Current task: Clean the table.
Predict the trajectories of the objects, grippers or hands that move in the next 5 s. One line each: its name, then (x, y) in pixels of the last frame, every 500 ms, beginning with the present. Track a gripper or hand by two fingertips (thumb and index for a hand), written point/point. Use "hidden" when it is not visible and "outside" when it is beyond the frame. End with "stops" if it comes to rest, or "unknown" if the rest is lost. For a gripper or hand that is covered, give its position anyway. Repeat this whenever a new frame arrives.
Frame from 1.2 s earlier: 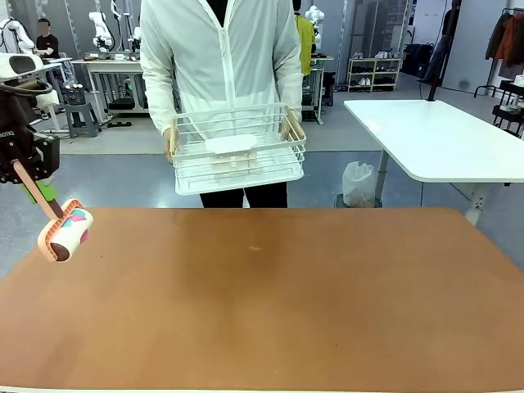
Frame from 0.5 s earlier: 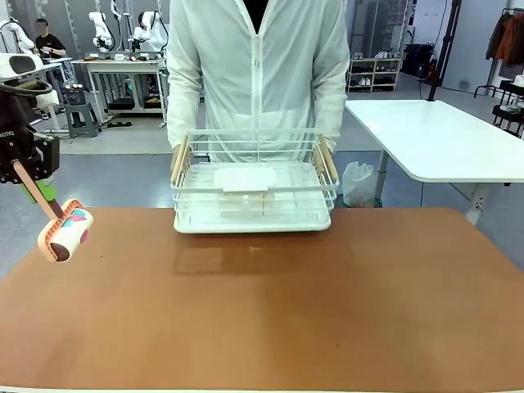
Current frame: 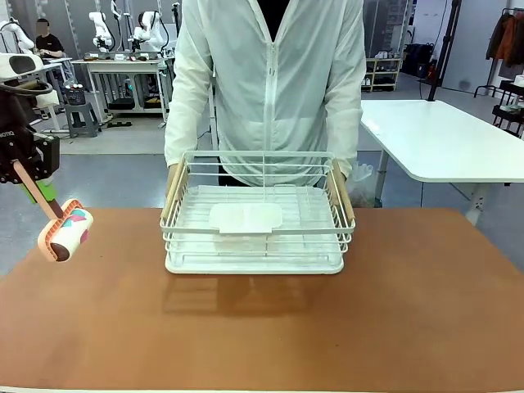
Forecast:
white wire dish rack: (257, 215) (258, 227) stops
pink lint roller: (59, 221) (59, 221) (66, 216) (96, 196) (98, 205) (101, 214) (102, 221) (103, 226) (104, 231) (104, 237) (104, 242)
hand on the left: (174, 187)/(170, 203) (174, 199)/(168, 203) (220, 187)/(216, 194) (220, 193)/(221, 200) (208, 194)/(209, 201) (196, 195)/(197, 203) (194, 195)/(195, 202) (199, 194)/(200, 201) (203, 194)/(204, 200) stops
hand on the right: (337, 185)/(341, 202) (350, 202)/(352, 213) (337, 194)/(339, 202) (336, 198)/(339, 205) (315, 195)/(316, 201) (295, 192)/(293, 198) (290, 191)/(287, 197) (295, 192)/(292, 198) (300, 192)/(296, 199) stops
robot's left gripper: (51, 199)/(40, 201) (51, 199)/(40, 201) (55, 199)/(44, 201) (86, 170)/(78, 176) (82, 180)/(77, 186) (89, 196)/(86, 202) (97, 207)/(95, 213) (97, 216)/(94, 222) (99, 208)/(88, 232) (89, 209)/(75, 235) (72, 204)/(50, 230)

